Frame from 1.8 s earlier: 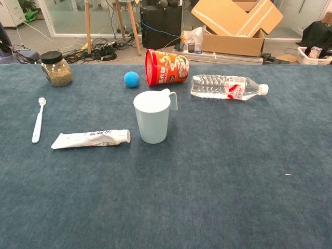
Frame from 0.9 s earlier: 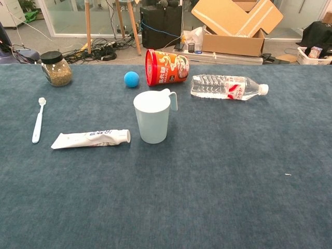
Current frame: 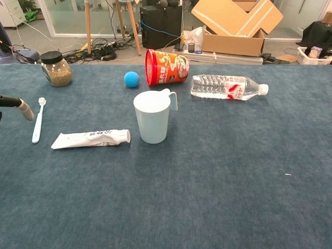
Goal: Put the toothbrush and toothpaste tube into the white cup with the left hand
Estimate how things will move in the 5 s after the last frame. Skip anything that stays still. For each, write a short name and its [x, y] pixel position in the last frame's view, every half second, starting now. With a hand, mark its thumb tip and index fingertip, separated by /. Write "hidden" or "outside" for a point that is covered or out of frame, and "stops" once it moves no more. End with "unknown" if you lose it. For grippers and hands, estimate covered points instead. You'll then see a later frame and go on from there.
left robot hand: [0, 127]/[32, 119] [12, 129]/[43, 126] [20, 132]/[49, 132] [19, 136]/[46, 136] [13, 137]/[39, 137] [6, 136]/[32, 136] [1, 135]/[23, 134] [0, 132]/[9, 129] [0, 128]/[2, 114] [14, 126]/[21, 98] [18, 126]/[19, 106]

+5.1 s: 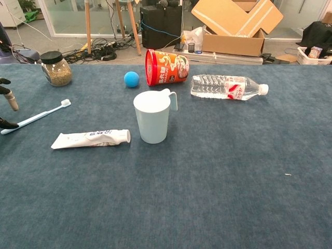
left robot hand: [18, 126]/[17, 109] [19, 131]/[15, 116] [18, 134]/[12, 121] [17, 132]/[10, 123] [10, 129]/[4, 122] [14, 126]/[8, 119] [15, 128]/[10, 121] [14, 130]/[9, 123] [14, 129]/[9, 124] [13, 128]/[8, 124] [14, 126]/[9, 123]

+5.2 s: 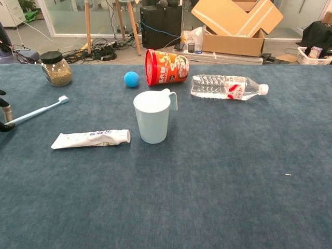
light blue toothbrush: [35, 113] [35, 106] [32, 96] [34, 82] [32, 56] [49, 34] [85, 32] [114, 45] [124, 66] [133, 79] [141, 87]
left robot hand: [15, 125]/[9, 122] [12, 113]/[7, 109] [5, 91]/[1, 87] [3, 75]/[0, 71] [0, 45]/[0, 40] [11, 14]/[8, 9] [54, 10]/[49, 4] [90, 25]/[86, 19] [106, 49]/[103, 43] [117, 62]/[114, 55] [128, 70]/[125, 62]

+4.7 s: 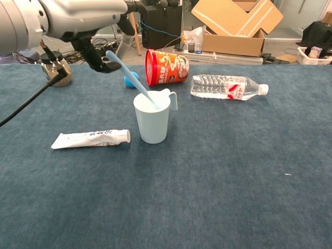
light blue toothbrush: [136, 82] [145, 89] [153, 103] [158, 111] stops
white toothpaste tube: [91, 139] [91, 139] [91, 139] [91, 139] [91, 139] [91, 139] [91, 139] [91, 139] [91, 139] [89, 140] [78, 136]
left robot hand: [121, 66]/[117, 59] [133, 72]/[130, 65] [129, 68]/[140, 56] [104, 73]/[122, 54] [60, 97]/[76, 71] [76, 127]/[86, 107] [102, 134]/[106, 118] [105, 140]/[108, 124] [103, 142]/[103, 129] [101, 141]/[96, 132] [91, 134]/[83, 127]

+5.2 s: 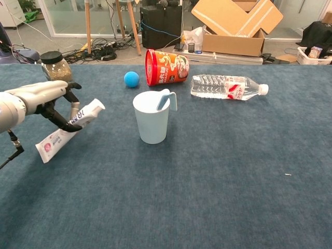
light blue toothbrush: [158, 111] [158, 111] [158, 111] [158, 111] [158, 111] [158, 111] [157, 111] [155, 112] [153, 113] stops
white toothpaste tube: [70, 130] [43, 94] [56, 33] [114, 29] [152, 34] [165, 44] [173, 56] [170, 68] [166, 81] [163, 91] [160, 99]
left robot hand: [81, 128]/[73, 119] [51, 96]/[40, 84] [64, 26]/[52, 11] [122, 13]/[113, 0] [161, 22]/[150, 4] [174, 39]/[162, 27] [180, 54]/[168, 46] [177, 66]/[166, 58] [173, 80]/[162, 69] [168, 90]/[158, 81] [163, 96]/[155, 88]

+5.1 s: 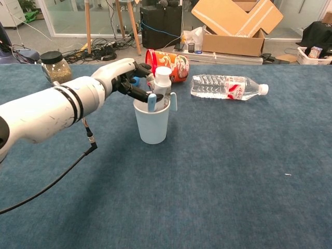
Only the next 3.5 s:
left robot hand: [162, 97]/[154, 89] [160, 98]/[151, 88] [159, 96]/[154, 86] [153, 94]/[153, 81] [128, 91]/[133, 78] [76, 93]/[85, 76] [38, 95]/[50, 75] outside

